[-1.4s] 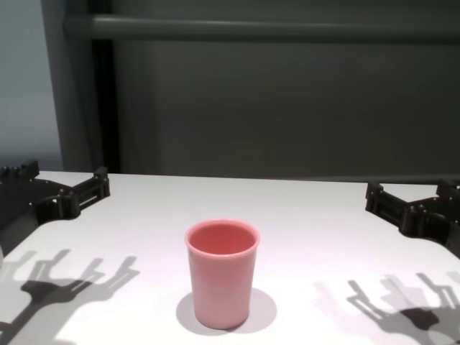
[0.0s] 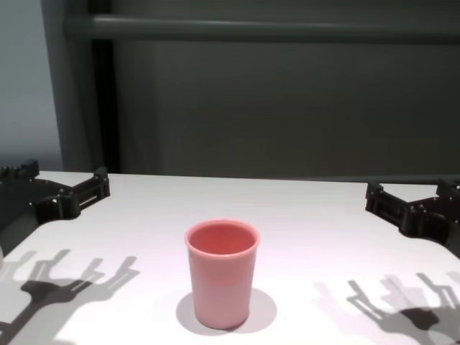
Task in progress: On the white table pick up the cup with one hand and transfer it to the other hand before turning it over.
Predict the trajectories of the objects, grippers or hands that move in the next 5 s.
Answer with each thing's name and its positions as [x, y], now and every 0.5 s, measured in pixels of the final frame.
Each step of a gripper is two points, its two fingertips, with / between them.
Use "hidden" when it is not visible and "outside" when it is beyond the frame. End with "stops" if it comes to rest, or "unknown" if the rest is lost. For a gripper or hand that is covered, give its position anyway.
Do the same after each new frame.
robot's left gripper: [35, 164]/[99, 171] [35, 164]/[99, 171] [35, 164]/[99, 171] [35, 164]/[99, 171] [35, 164]/[99, 171] [36, 164]/[99, 171] [36, 159]/[100, 168] [31, 134]/[94, 152] [30, 91]/[92, 123] [50, 60]/[102, 110] [74, 50]/[108, 115]

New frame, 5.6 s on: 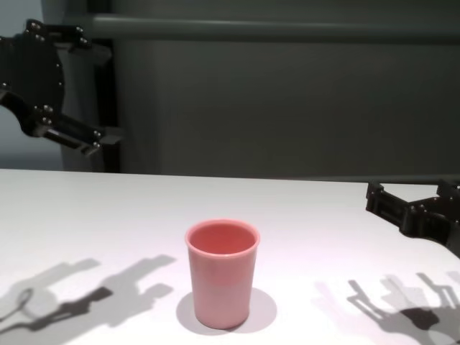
robot's left gripper: [107, 49]/[120, 124] [138, 59]/[133, 138] [167, 81]/[145, 159] [177, 119]/[141, 192] [185, 151]/[138, 219] [201, 165]/[146, 230] [215, 186]/[155, 247] [223, 208]/[161, 265] [229, 225]/[166, 280] [230, 239]/[166, 293] [228, 248]/[165, 300]

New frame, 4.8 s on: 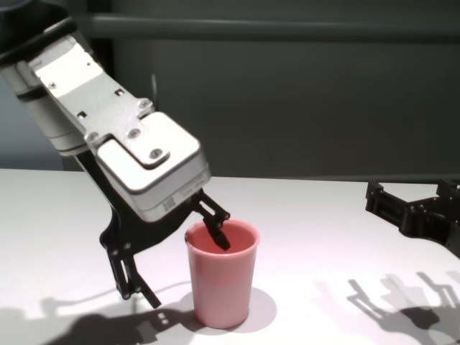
pink plastic cup: [222, 274] [222, 274] [222, 274] [222, 273] [220, 272] [216, 266] [220, 260] [228, 236] [240, 188] [244, 141] [240, 109]
robot's left gripper: [228, 245]/[165, 298] [228, 251]/[166, 303] [229, 255]/[168, 305] [222, 259]/[176, 298] [212, 264]/[187, 284] [206, 267]/[197, 274] [206, 266]/[201, 270] [217, 245]/[213, 249] [231, 198]/[228, 203] [234, 149]/[232, 154] [231, 118]/[230, 123]

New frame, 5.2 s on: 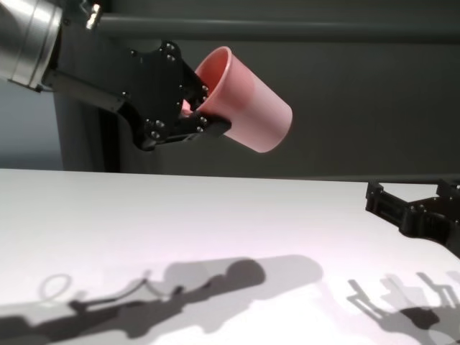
pink plastic cup: [237, 100] [233, 90] [236, 84] [239, 78] [240, 71] [239, 63] [247, 51] [258, 36] [267, 25] [273, 26] [274, 27]
robot's left gripper: [229, 113]/[229, 119] [226, 99]/[227, 104] [224, 81]/[226, 85] [232, 78]/[234, 81] [233, 64]/[235, 66] [233, 63]/[235, 65] [240, 61]/[242, 63] [252, 39]/[254, 41] [263, 21]/[265, 23] [268, 21]/[270, 23] [268, 23]/[270, 25]

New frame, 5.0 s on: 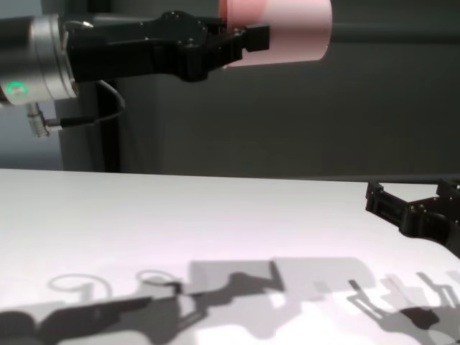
robot's right gripper: [376, 181]/[443, 180] [376, 181]/[443, 180] [384, 184]/[451, 186] [418, 181]/outside [442, 151]/outside outside outside outside/[452, 145] [440, 61]/[420, 133] [414, 31]/[388, 109] [396, 3]/[365, 86]

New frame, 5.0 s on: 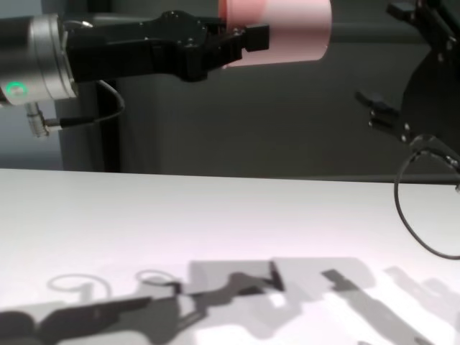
robot's left gripper: [267, 23]/[269, 25] [267, 23]/[269, 25] [267, 23]/[269, 25] [267, 23]/[269, 25] [267, 23]/[269, 25] [267, 23]/[269, 25] [267, 23]/[269, 25] [267, 23]/[269, 25] [267, 23]/[270, 25] [269, 20]/[276, 27] [266, 14]/[286, 32]
robot's right gripper: [396, 3]/[365, 86] outside/[347, 77] outside/[324, 68] outside/[301, 60] outside/[292, 59] outside/[289, 58] outside/[288, 56] outside/[289, 49] stops

